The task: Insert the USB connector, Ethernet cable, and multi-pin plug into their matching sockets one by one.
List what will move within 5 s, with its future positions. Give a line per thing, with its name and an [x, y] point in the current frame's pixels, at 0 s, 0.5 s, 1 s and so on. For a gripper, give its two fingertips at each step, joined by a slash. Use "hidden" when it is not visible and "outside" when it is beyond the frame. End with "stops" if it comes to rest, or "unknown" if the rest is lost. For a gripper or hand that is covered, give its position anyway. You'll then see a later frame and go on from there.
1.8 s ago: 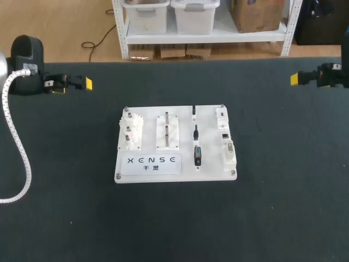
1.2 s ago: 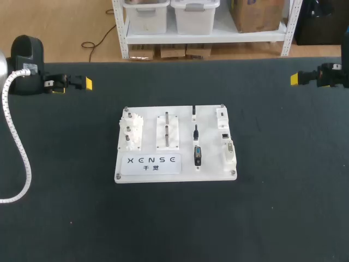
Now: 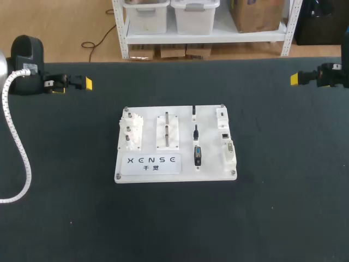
robot's right gripper: [293, 82]/[317, 84] [293, 82]/[317, 84] [259, 81]/[285, 83] [214, 92]/[245, 93] [187, 94]/[220, 94] [186, 94]/[218, 93] [186, 95]/[219, 93] [181, 100]/[213, 99] [179, 107]/[210, 106] [187, 112]/[206, 112] [192, 112]/[202, 112]

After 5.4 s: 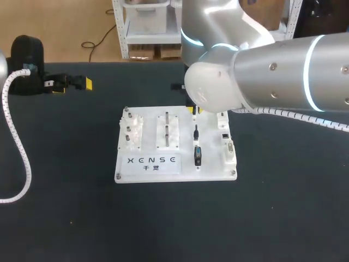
small black USB connector: [194, 110] [195, 110] [203, 108] [211, 106] [219, 103] [225, 109] [225, 110] stops
robot's right gripper: [194, 111]/[200, 111] [195, 112]/[198, 112] [195, 110]/[198, 109] [200, 104]/[203, 104] [217, 104]/[220, 104] [227, 110]/[230, 111] [225, 112]/[228, 112] stops

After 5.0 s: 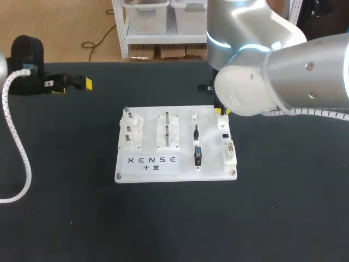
black Ethernet plug: [196, 133] [196, 133] [196, 133] [196, 133] [196, 133] [196, 133] [196, 133] [196, 133] [196, 133] [196, 133] [203, 131]
robot's right gripper: [223, 113]/[226, 113] [198, 103]/[222, 104] [183, 118]/[216, 118] [184, 127]/[218, 127] [184, 130]/[217, 129] [185, 132]/[218, 131] [185, 135]/[217, 133] [193, 137]/[207, 136] [191, 135]/[203, 134] [195, 136]/[203, 136] [195, 135]/[200, 135]

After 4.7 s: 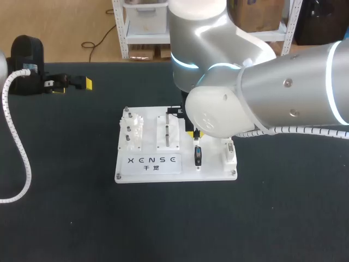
black Ethernet plug: [196, 133] [207, 130] [218, 127] [224, 126] [226, 127] [226, 128] [227, 130] [228, 132] [226, 131] [226, 131] hidden
robot's right gripper: [196, 136]/[201, 136] [196, 131]/[201, 131] [214, 126]/[219, 127] [223, 129]/[228, 129] [225, 130]/[230, 130] [225, 130]/[230, 131] [226, 133]/[231, 133] [227, 134]/[232, 135] [219, 130]/[232, 131] [193, 139]/[229, 141] [183, 155]/[218, 156]

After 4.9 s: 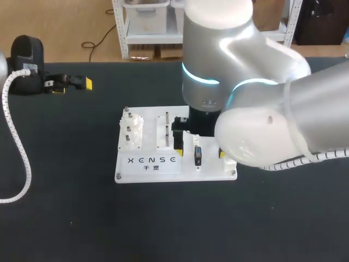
black and blue multi-pin plug: [198, 156] [198, 156] [198, 156] [198, 156] [198, 156] [199, 151] [212, 147] [224, 142] [234, 139] [234, 141] [233, 142]
robot's right gripper: [185, 154]/[221, 155] [187, 157]/[213, 157] [193, 157]/[208, 156] [194, 156]/[204, 156] [196, 156]/[203, 156] [197, 153]/[203, 153] [207, 136]/[213, 136] [230, 135]/[237, 136] [232, 140]/[239, 140] [232, 141]/[238, 142] [231, 143]/[238, 143]

